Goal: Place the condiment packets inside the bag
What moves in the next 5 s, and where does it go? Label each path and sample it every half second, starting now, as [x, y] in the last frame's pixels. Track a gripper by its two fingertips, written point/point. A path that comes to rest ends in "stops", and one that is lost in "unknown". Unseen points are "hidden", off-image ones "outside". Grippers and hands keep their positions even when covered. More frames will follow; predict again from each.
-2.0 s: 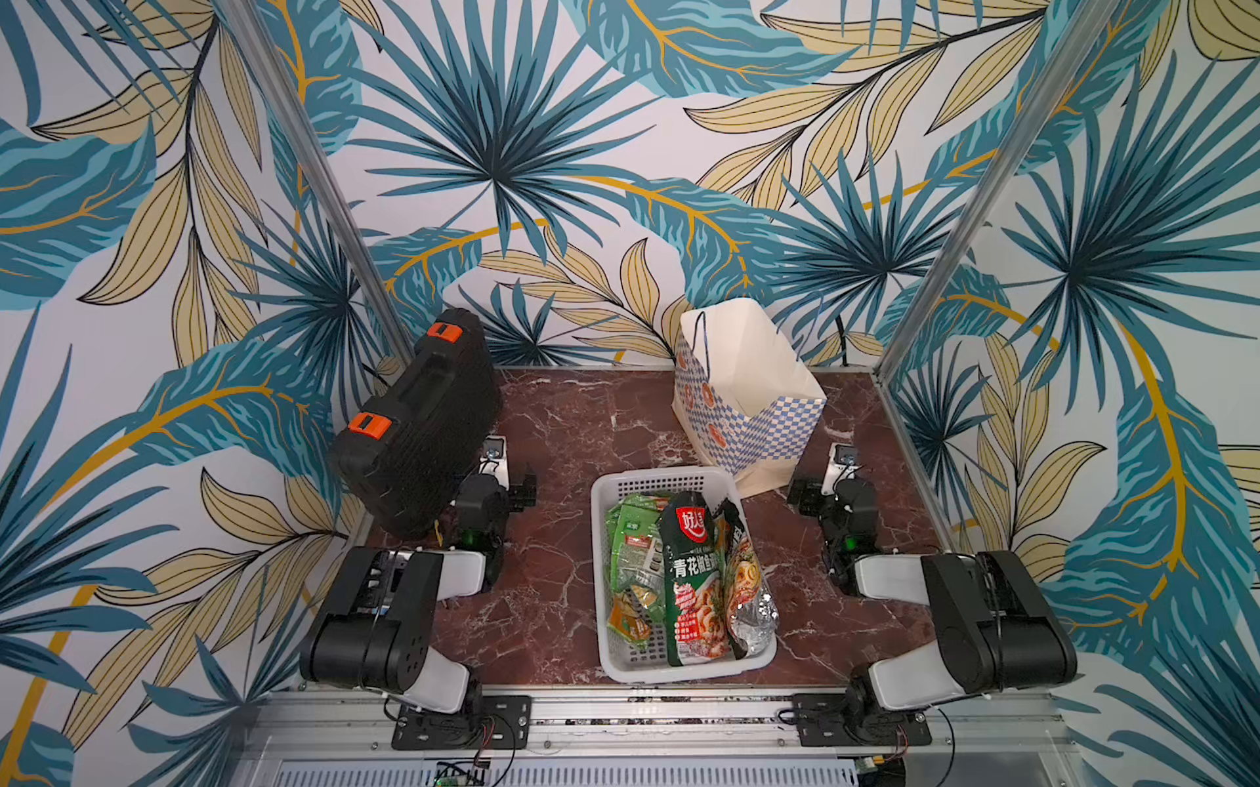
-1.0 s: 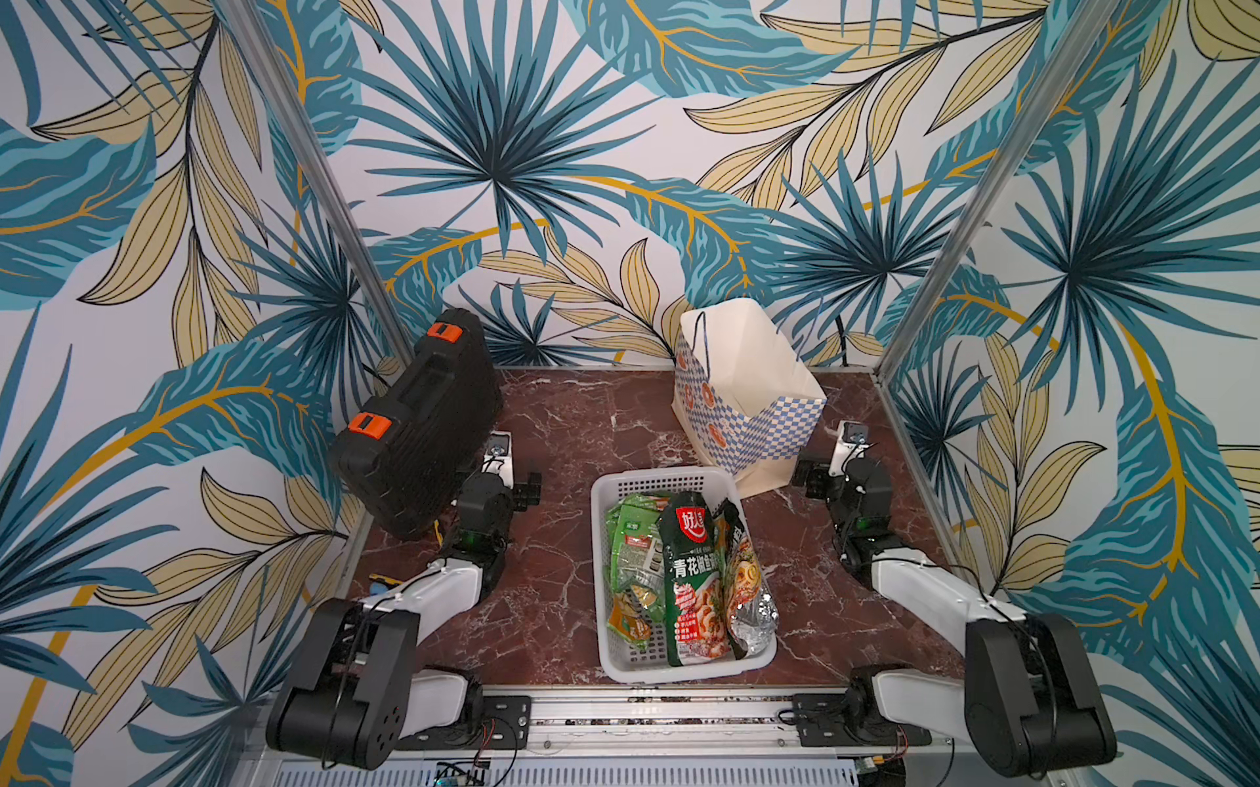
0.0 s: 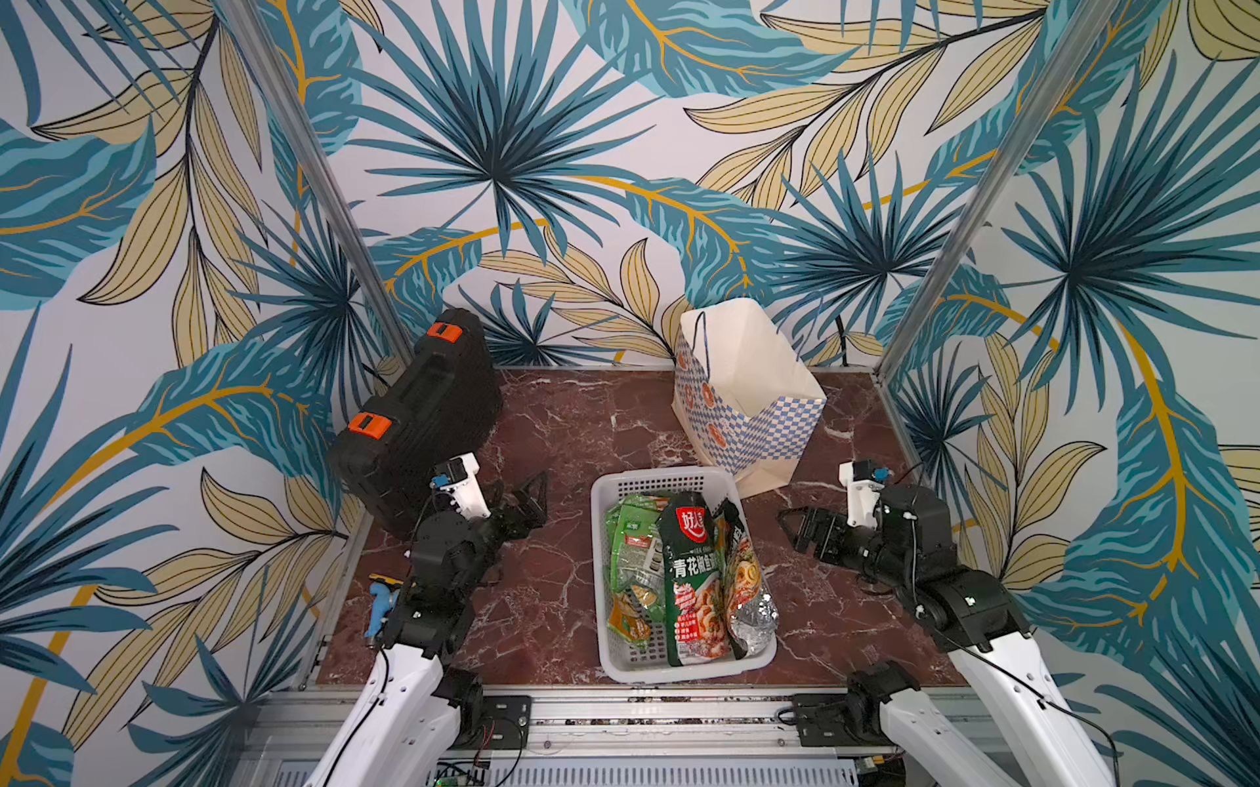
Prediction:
large dark sauce pouch with silver base: [742, 580] [742, 580] [742, 580] [742, 580] [744, 580] [712, 532] [697, 456] [768, 327] [758, 305] [751, 354] [739, 378]
robot's right gripper: [777, 511]/[814, 520] [746, 546]/[782, 543] [734, 553]/[762, 547] [740, 546]/[780, 537] [743, 556]/[744, 555] [692, 531]/[692, 531] [723, 455]/[723, 455] [805, 344]/[805, 344] [772, 289]/[772, 289] [751, 326]/[751, 326] [736, 336]/[736, 336]

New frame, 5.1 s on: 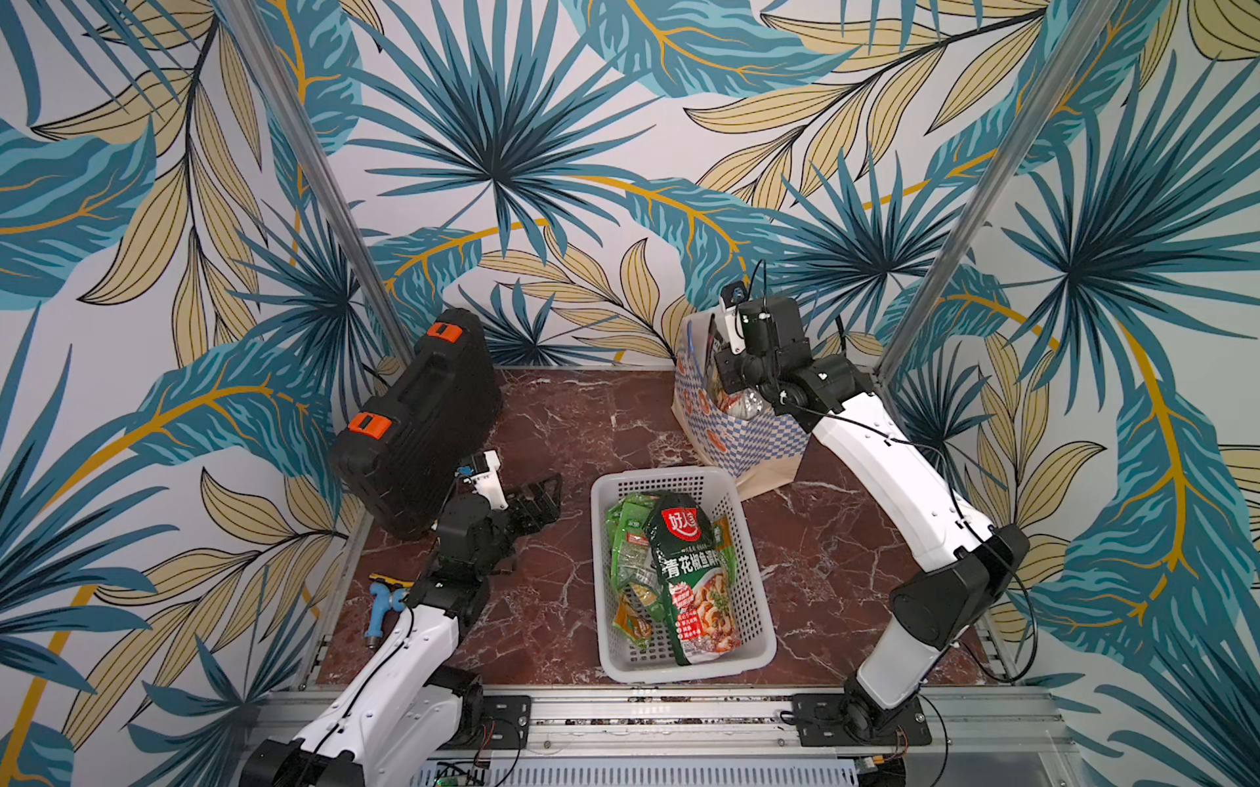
white plastic basket: [681, 573] [681, 573] [681, 573] [669, 575] [651, 576] [617, 573] [610, 569] [591, 542] [591, 512] stops
large dark sauce pouch with silver base: [736, 382] [746, 409] stops
large dark green sauce pouch: [693, 578] [693, 578] [693, 578] [683, 580] [667, 578] [632, 571] [628, 567] [608, 542] [608, 514] stops
small green condiment packet: [636, 586] [636, 586] [636, 586] [625, 591] [609, 597] [579, 605] [577, 601] [557, 580] [556, 545] [561, 543] hidden
bright green condiment packet: [638, 541] [638, 541] [638, 541] [627, 543] [608, 546] [567, 551] [564, 546] [554, 521] [560, 491] stops
yellow and green condiment packet: [709, 557] [709, 557] [709, 557] [698, 558] [679, 556] [637, 545] [632, 542] [618, 531] hidden hidden hidden
robot's left gripper: [522, 489]/[561, 477] [540, 496]/[580, 488] [583, 505]/[618, 501] [585, 507]/[616, 504] [552, 488]/[586, 480] [505, 488]/[543, 473] [480, 506]/[522, 482] [481, 506]/[522, 482] [480, 507]/[524, 482] [492, 510]/[531, 487] [499, 511]/[535, 490]
robot's right gripper: [729, 346]/[742, 342] [748, 355]/[788, 346] [742, 469]/[778, 464] [725, 548]/[753, 546] [698, 547]/[718, 546] [655, 490]/[655, 490] [648, 501]/[674, 496] [636, 490]/[642, 489] [637, 453]/[664, 448] [582, 503]/[619, 483] [577, 551]/[612, 527]

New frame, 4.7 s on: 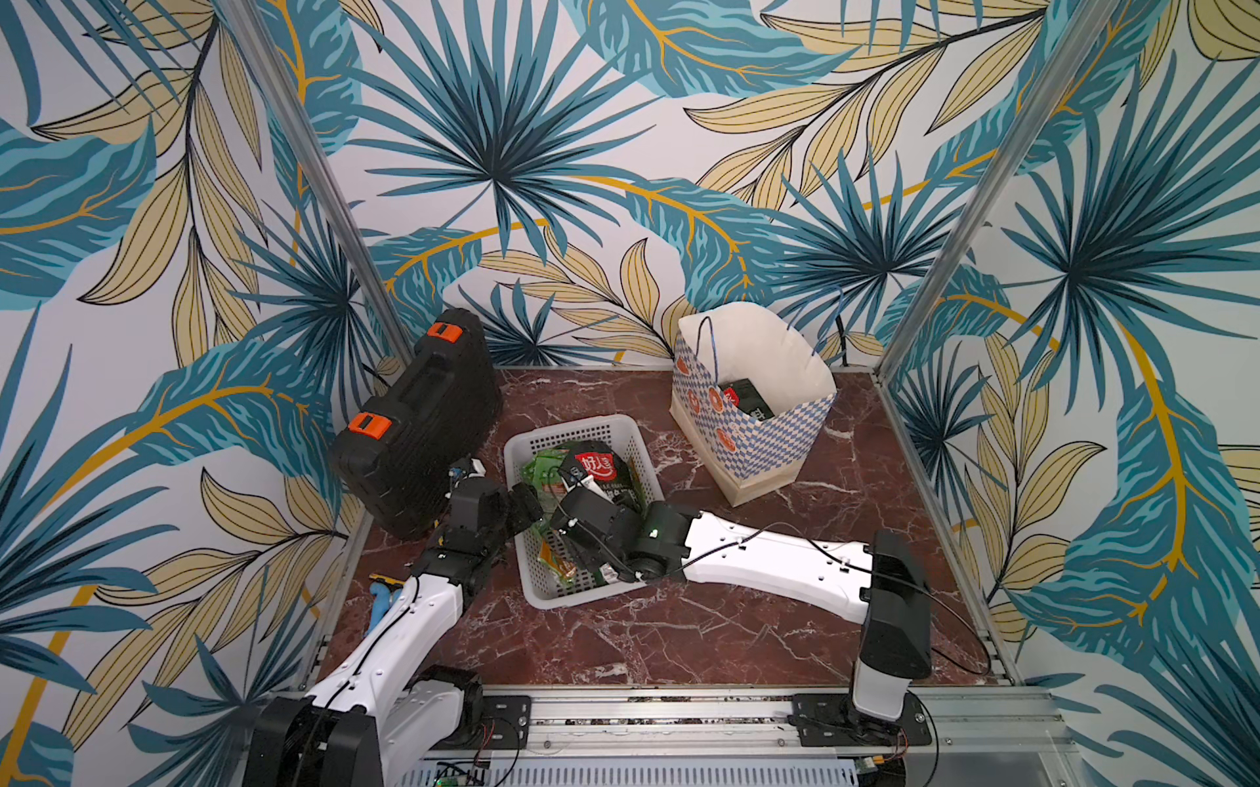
large dark green sauce pouch: [610, 512] [614, 508] [640, 500] [642, 496] [690, 393] [725, 343] [744, 344] [753, 377] [746, 411] hidden hidden
robot's right gripper: [572, 528]/[609, 506] [590, 540]/[622, 520] [635, 510]/[664, 497] [632, 519]/[632, 519] [668, 440]/[668, 440] [783, 339]/[783, 339] [759, 329]/[759, 329] [771, 366]/[780, 361] [759, 370]/[794, 359] [719, 417]/[752, 403] [703, 408]/[703, 407]

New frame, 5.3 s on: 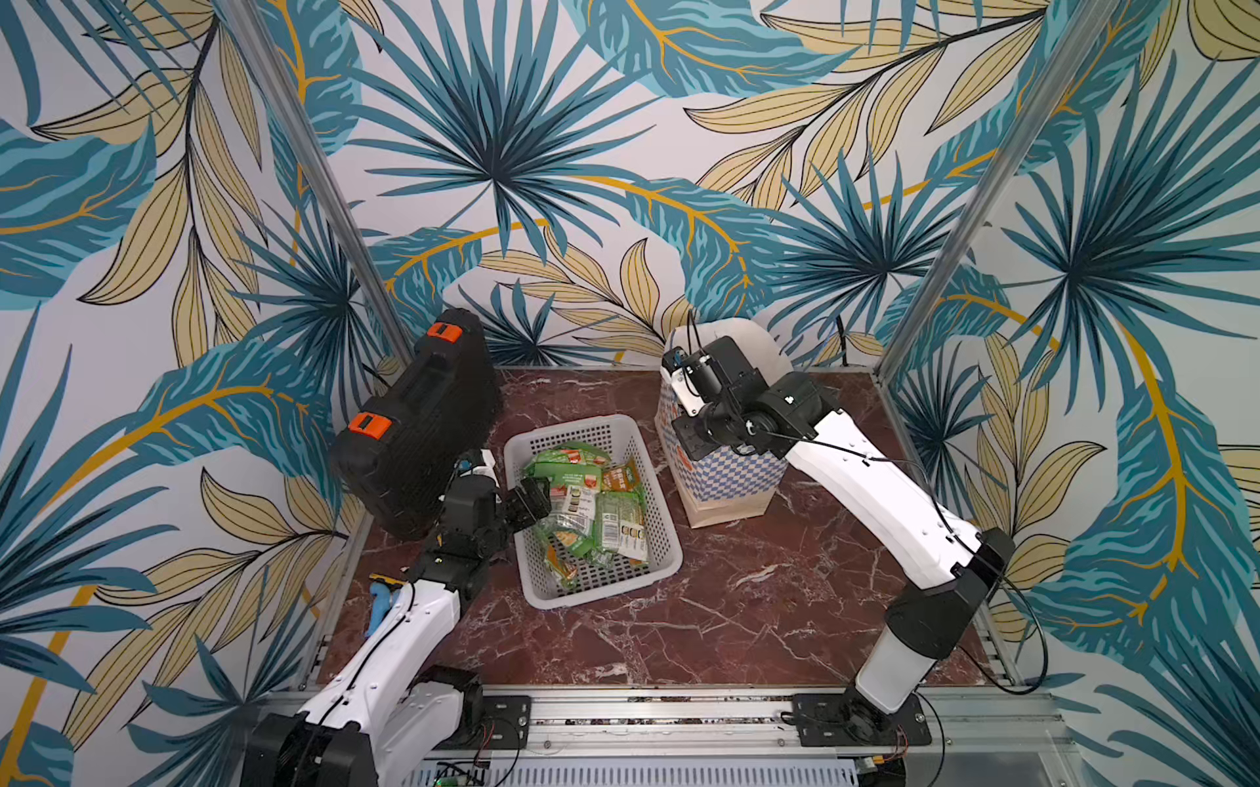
small green condiment packet: [561, 543] [561, 543] [561, 543] [561, 543] [568, 530] [595, 459] [716, 381] [745, 393] [722, 412] stops
robot's left gripper: [512, 498]/[548, 481] [518, 497]/[557, 483] [525, 525]/[566, 511] [543, 552]/[570, 543] [562, 525]/[563, 525] [615, 422]/[617, 422] [728, 362]/[729, 362] [726, 367]/[770, 375] [618, 410]/[680, 429] [508, 486]/[566, 485] [483, 493]/[537, 479]
robot's right gripper: [685, 422]/[685, 422] [674, 441]/[725, 413] [744, 472]/[804, 457] [774, 469]/[837, 464] [772, 471]/[836, 465] [774, 468]/[838, 464] [777, 467]/[842, 464] [766, 470]/[829, 464] [751, 476]/[811, 466] [716, 485]/[769, 468] [620, 510]/[655, 492]

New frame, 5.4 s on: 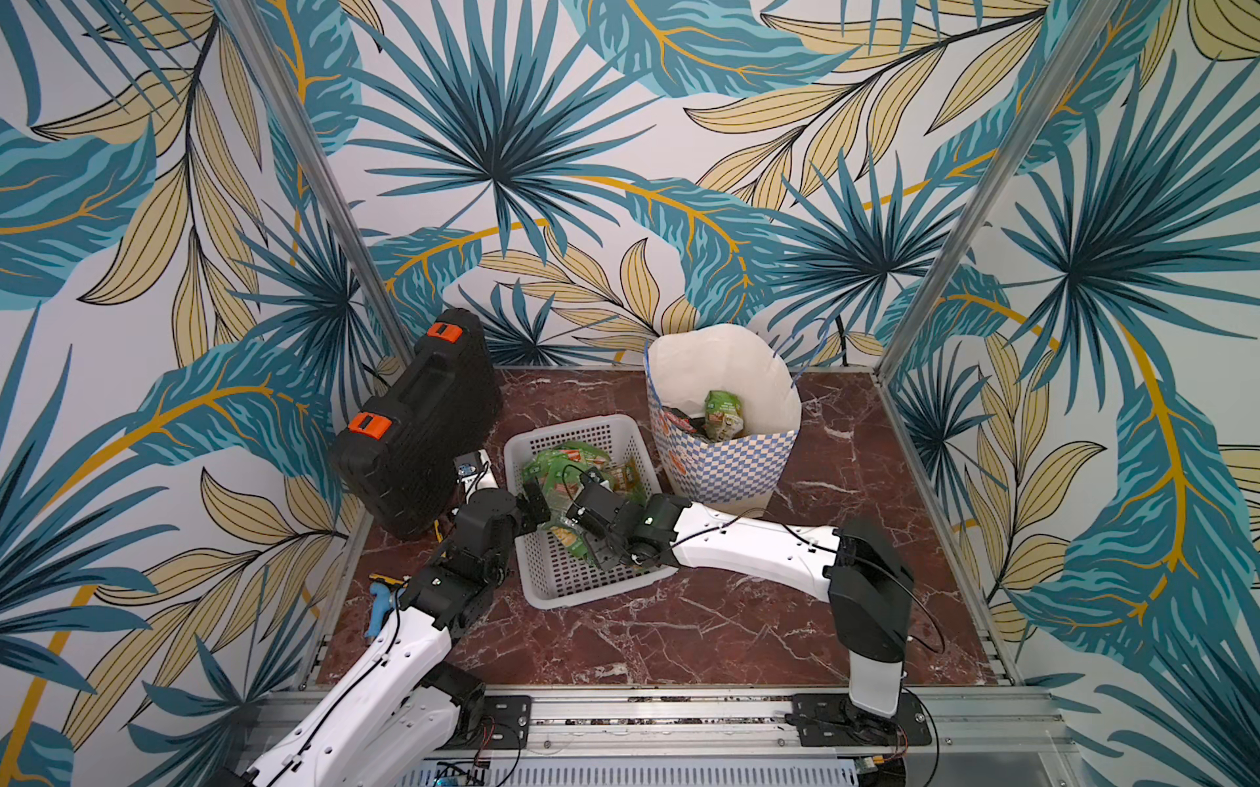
green packet with barcode label: hidden hidden hidden [643, 457] [705, 383] [726, 387] [714, 414] stops
robot's left gripper: [481, 495]/[535, 479] [481, 494]/[534, 478] [479, 494]/[532, 478] [479, 496]/[532, 480] [479, 498]/[532, 481] [484, 497]/[536, 482] [503, 501]/[554, 489] [520, 505]/[564, 496] [503, 498]/[548, 488] [546, 491]/[586, 489] [550, 489]/[591, 486]
robot's right gripper: [592, 537]/[622, 520] [596, 540]/[610, 532] [615, 514]/[616, 513] [628, 464]/[629, 464] [705, 389]/[706, 388] [709, 373]/[729, 369] [711, 401]/[755, 388] [728, 479]/[778, 460] stops

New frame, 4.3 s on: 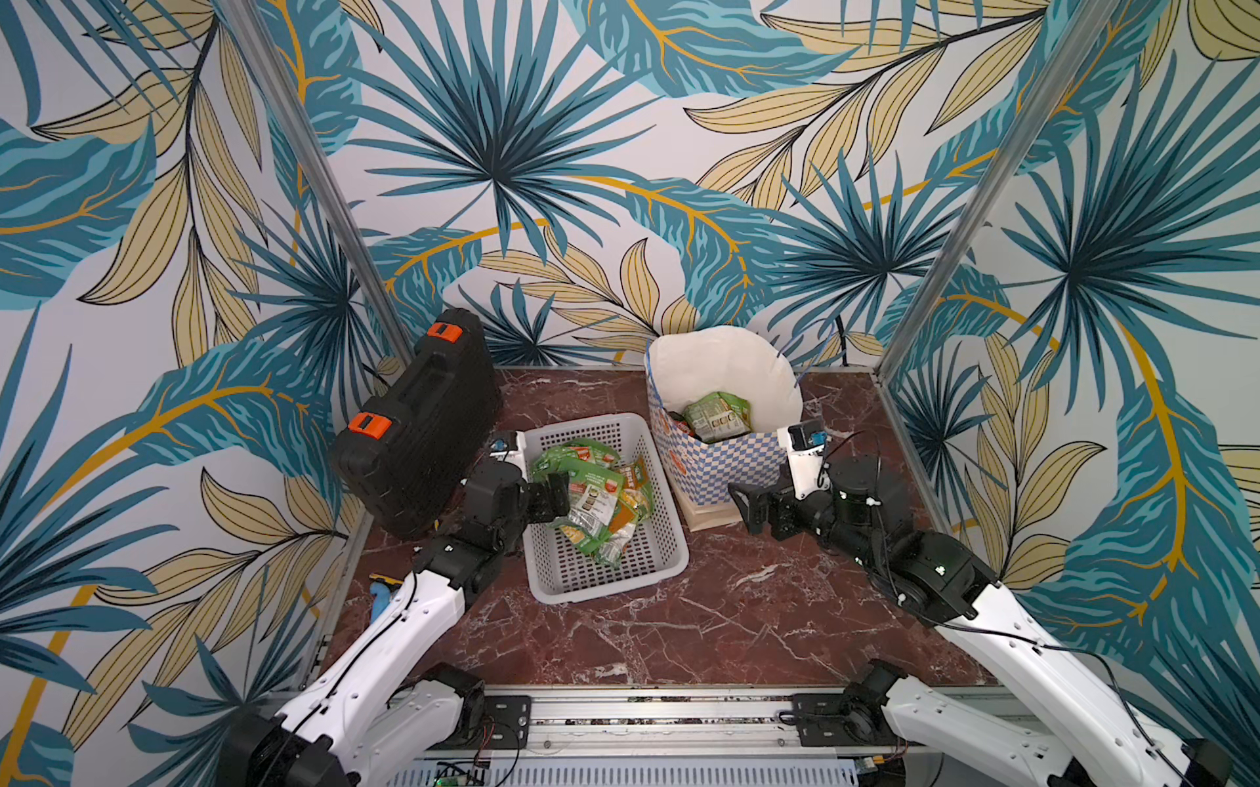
bright green condiment packet: [585, 486] [581, 488] [578, 490] [577, 490] [569, 490] [567, 485] [573, 476] [592, 460] [657, 419] [722, 378] [720, 399]
robot's left gripper: [521, 480]/[567, 475] [545, 490]/[588, 486] [541, 502]/[584, 498] [568, 499]/[577, 499] [572, 499]/[600, 502] [566, 510]/[604, 528] [577, 510]/[580, 512] [600, 464]/[602, 464] [663, 420]/[666, 421] [723, 367]/[725, 367] [703, 368]/[749, 382]

